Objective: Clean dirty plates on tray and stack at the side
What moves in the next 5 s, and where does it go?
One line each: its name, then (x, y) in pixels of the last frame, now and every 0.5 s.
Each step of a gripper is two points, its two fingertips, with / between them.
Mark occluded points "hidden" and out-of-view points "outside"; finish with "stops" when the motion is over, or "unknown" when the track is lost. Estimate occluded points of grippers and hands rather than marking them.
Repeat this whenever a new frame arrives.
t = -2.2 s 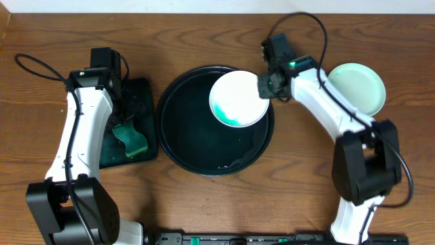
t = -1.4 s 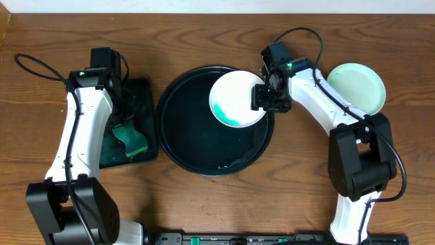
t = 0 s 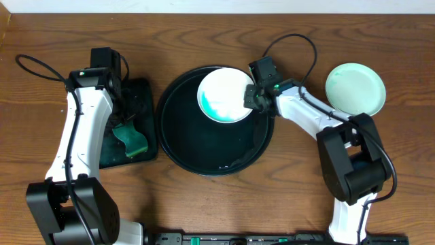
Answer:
white plate: (226, 95) (217, 100) (230, 92) (234, 94) (238, 96) (243, 91) (249, 82) (254, 73) (316, 67) (369, 88) (362, 89)
robot's right gripper: (254, 99)/(254, 99) (245, 90)/(245, 90) (254, 76)/(254, 76) (247, 78)/(247, 78) (243, 80)/(243, 80) (239, 82)/(239, 82) (240, 91)/(240, 91) (276, 71)/(276, 71) (372, 69)/(372, 69) (402, 99)/(402, 99) (385, 103)/(391, 108)

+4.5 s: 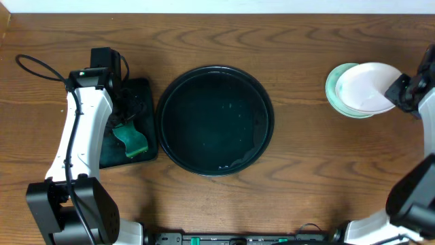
white plate: (369, 88) (362, 89) (356, 89) stops
robot's right gripper: (402, 99)/(402, 99) (385, 103)/(391, 108) (370, 67)/(402, 82) (323, 82)/(363, 76) (330, 108)/(375, 96) (332, 132)/(382, 111) (320, 160)/(369, 139) (312, 143)/(355, 127) (318, 137)/(358, 129) (314, 142)/(351, 136) (314, 142)/(351, 136)

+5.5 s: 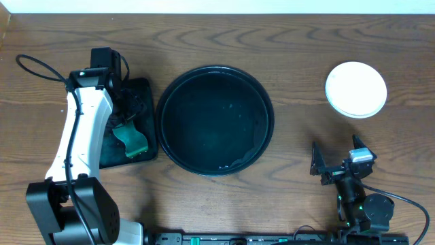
robot's left gripper: (113, 126)/(137, 112) (113, 126)/(137, 112) (113, 126)/(137, 111) (102, 91)/(127, 74) (85, 100)/(110, 83) (89, 142)/(112, 129) (91, 142)/(114, 130) (98, 149)/(122, 136) (99, 148)/(125, 136) stops

